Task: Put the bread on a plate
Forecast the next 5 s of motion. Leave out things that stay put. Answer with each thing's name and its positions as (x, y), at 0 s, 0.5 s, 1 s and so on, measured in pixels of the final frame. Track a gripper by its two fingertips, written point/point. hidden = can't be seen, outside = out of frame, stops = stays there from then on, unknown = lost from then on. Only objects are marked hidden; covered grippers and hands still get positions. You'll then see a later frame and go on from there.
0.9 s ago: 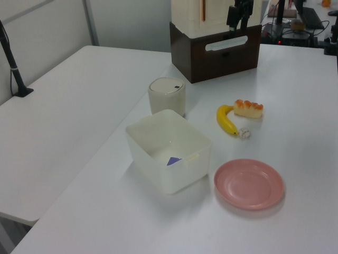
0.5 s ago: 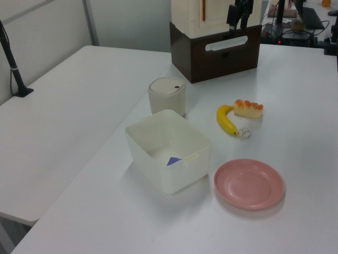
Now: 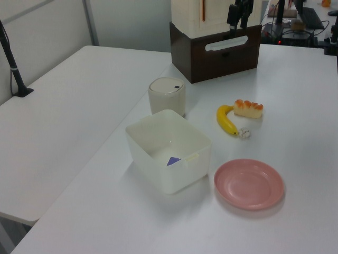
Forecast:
gripper: (243, 28)/(233, 36) (244, 26)/(233, 34) (245, 23)/(234, 30) (248, 28)/(238, 36) (251, 31)/(241, 39) (247, 43)/(238, 52) (250, 68)/(242, 78) (254, 82)/(246, 92) (260, 90)/(251, 100) (263, 96)/(254, 106) (258, 101)/(250, 112)

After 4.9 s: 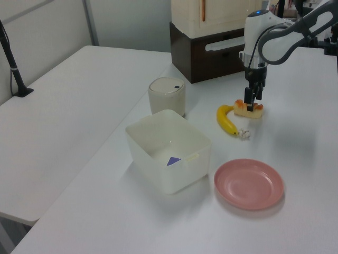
bread loaf with orange top: (248, 109) (248, 109) (248, 109) (246, 104) (240, 98) (233, 103) (238, 127) (246, 154) (252, 173) (253, 177) (253, 177)
gripper: (259, 100)/(251, 110) (258, 105)/(250, 116) (256, 110)/(252, 116) (255, 110)/(252, 114) (247, 92)/(244, 96) (240, 104)/(239, 110) (242, 125)/(243, 132) (253, 153)/(257, 161) (257, 168)/(262, 178) (255, 162)/(265, 182) (248, 130)/(253, 148)

